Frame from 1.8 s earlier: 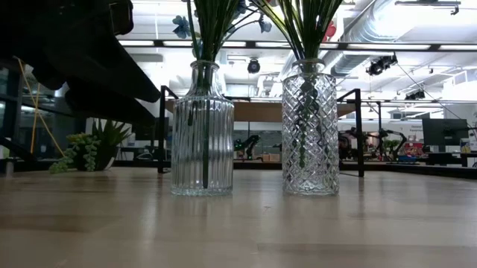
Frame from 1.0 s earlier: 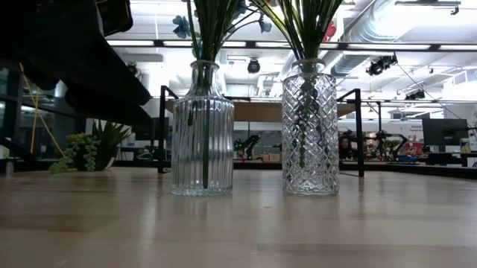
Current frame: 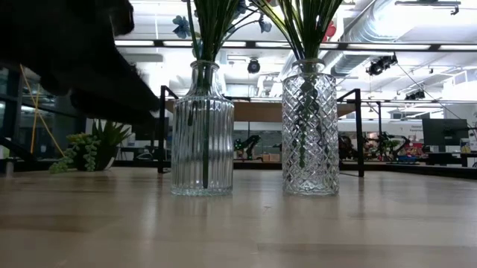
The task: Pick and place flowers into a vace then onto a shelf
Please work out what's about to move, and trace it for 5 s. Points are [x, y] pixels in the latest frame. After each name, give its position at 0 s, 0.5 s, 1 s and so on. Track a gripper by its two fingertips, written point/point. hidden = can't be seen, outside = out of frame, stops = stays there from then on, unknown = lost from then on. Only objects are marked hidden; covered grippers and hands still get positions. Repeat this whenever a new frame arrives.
ribbed glass vase with flowers: [202, 128] [202, 128] [204, 128] [205, 129] [207, 129] [208, 130] [211, 131] [212, 131] [212, 131] [203, 120] [183, 94]
robot's left gripper: [158, 126]/[163, 103] [169, 163]/[181, 147] [174, 163]/[185, 145] [180, 160]/[191, 145] [183, 174]/[197, 168] [201, 151]/[218, 143] [217, 161]/[235, 152] [218, 160]/[234, 152] [216, 160]/[234, 151] [212, 155]/[231, 144] [186, 128]/[202, 118]

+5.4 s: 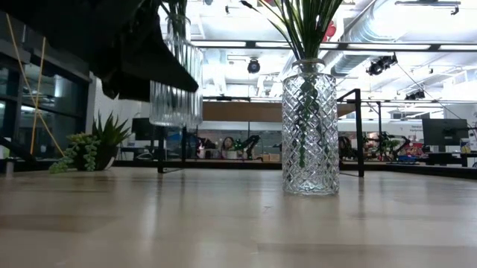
ribbed glass vase with flowers: [177, 73] [176, 43] [175, 14] [180, 5] [192, 4] [203, 9] [206, 18] [211, 37] [218, 62] [214, 77] [211, 81]
robot's left gripper: [183, 103]/[198, 86] [180, 70]/[194, 49] [184, 34]/[199, 10] [184, 11]/outside [189, 19]/[207, 0] [203, 19]/[221, 3] [203, 35]/[220, 22] [208, 48]/[224, 37] [216, 74]/[233, 66] [209, 88]/[227, 82] [208, 94]/[225, 88]

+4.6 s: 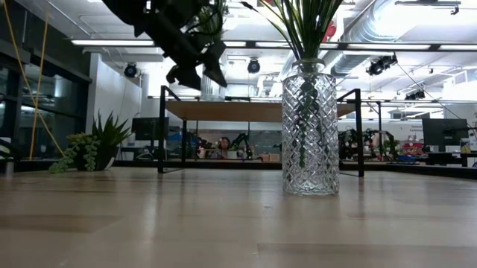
robot's left gripper: [209, 90]/[227, 83] [208, 95]/[225, 89] [205, 99]/[222, 93] [203, 101]/[222, 94] [202, 104]/[220, 97] [203, 100]/[222, 92] [200, 91]/[218, 83] [198, 87]/[216, 79] [195, 84]/[213, 78] [185, 70]/[203, 61] [180, 37]/[193, 17]

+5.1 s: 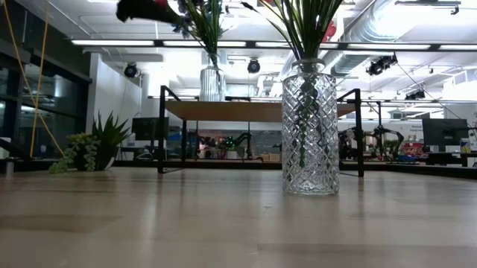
robot's left gripper: [176, 23]/outside outside outside outside stops
robot's right gripper: outside outside outside outside outside [469, 80]/[457, 107] [419, 88]/[415, 109] [406, 71]/[400, 93] [403, 64]/[396, 97] [403, 59]/[393, 93] [391, 92]/[374, 122]

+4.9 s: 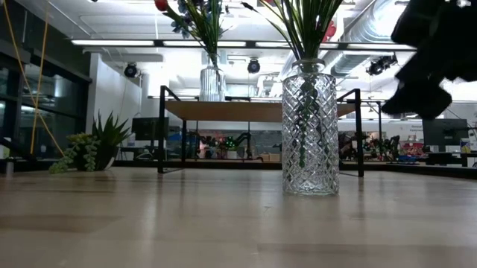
diamond-patterned glass vase with flowers: [310, 128] [310, 128] [305, 128] [297, 127] [289, 127] [287, 127] [283, 126] [280, 126] [278, 127] [291, 127] [300, 127]
robot's left gripper: outside outside outside outside outside outside outside outside [135, 26]/outside [205, 154]/[222, 125] [232, 138]/[245, 114]
robot's right gripper: [397, 76]/[380, 109] [374, 110]/[356, 138] [334, 118]/[322, 142] [307, 118]/[295, 141] [290, 114]/[283, 137] [285, 114]/[281, 136] [282, 116]/[281, 134] [280, 116]/[281, 133] [282, 117]/[282, 133] [297, 127]/[299, 142] [311, 133]/[312, 147]

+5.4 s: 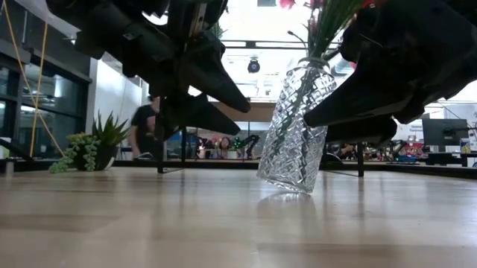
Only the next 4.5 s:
diamond-patterned glass vase with flowers: [299, 127] [293, 125] [291, 127] [289, 128] [289, 129] [289, 128] [287, 128] [285, 128] stops
robot's left gripper: [237, 132]/[249, 106] [236, 131]/[248, 104] [249, 114]/[259, 83] [254, 106]/[264, 74] [253, 109]/[266, 71] [246, 123]/[265, 69] [244, 125]/[263, 73] [242, 128]/[261, 76] [231, 141]/[251, 92] [212, 157]/[231, 111]
robot's right gripper: [310, 129]/[310, 144] [302, 130]/[303, 143] [302, 134]/[303, 145] [302, 135]/[304, 145] [297, 134]/[300, 141] [297, 131]/[300, 142] [303, 144]/[305, 153] [297, 144]/[299, 154] [293, 141]/[297, 152] [298, 147]/[302, 158]

